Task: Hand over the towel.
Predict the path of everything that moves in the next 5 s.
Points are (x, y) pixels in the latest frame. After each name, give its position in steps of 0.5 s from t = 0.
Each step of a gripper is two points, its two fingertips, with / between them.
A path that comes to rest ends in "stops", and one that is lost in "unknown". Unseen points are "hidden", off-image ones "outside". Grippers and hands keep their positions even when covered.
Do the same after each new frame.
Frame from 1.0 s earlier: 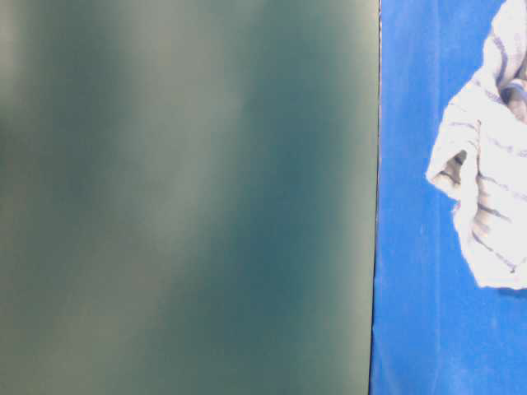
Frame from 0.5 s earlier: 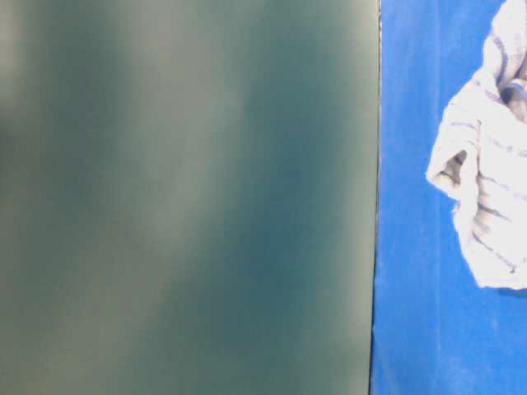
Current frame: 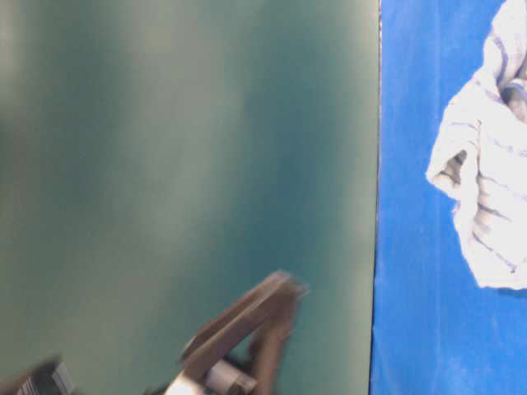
white towel with blue stripes: (492, 156) (495, 151) (449, 150) (369, 155) (148, 189) (147, 197) (186, 244) (199, 272) (196, 281) (194, 280) (182, 274)
left gripper: (303, 289)/(282, 274) (524, 216)/(524, 203) (451, 213)/(447, 204) (349, 212)/(342, 208) (157, 281)/(149, 277) (152, 287)/(143, 283) (151, 290)/(143, 285) (147, 290)/(139, 286) (141, 289)/(132, 285) (124, 297)/(111, 295) (66, 351)/(37, 376)
right gripper: outside outside outside outside outside outside (209, 267)/(214, 247) (214, 291)/(214, 274) (219, 313)/(216, 300) (220, 307)/(217, 295) (213, 298)/(210, 286)

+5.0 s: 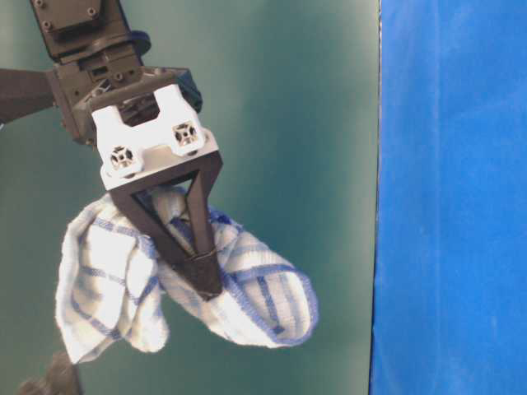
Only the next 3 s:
white towel with blue stripes: (181, 273) (273, 265) (424, 256) (484, 265) (488, 267) stops
left gripper: (63, 354)/(33, 380) (67, 366)/(52, 372) (70, 370)/(60, 369) (71, 371)/(61, 369) (73, 374)/(63, 372) (71, 381)/(60, 379) (70, 388)/(58, 385)
right gripper: (212, 298)/(210, 286) (309, 269)/(305, 259) (469, 232)/(464, 232) (525, 199)/(525, 222) (470, 169)/(469, 202) (324, 147)/(320, 167) (178, 125)/(171, 131)

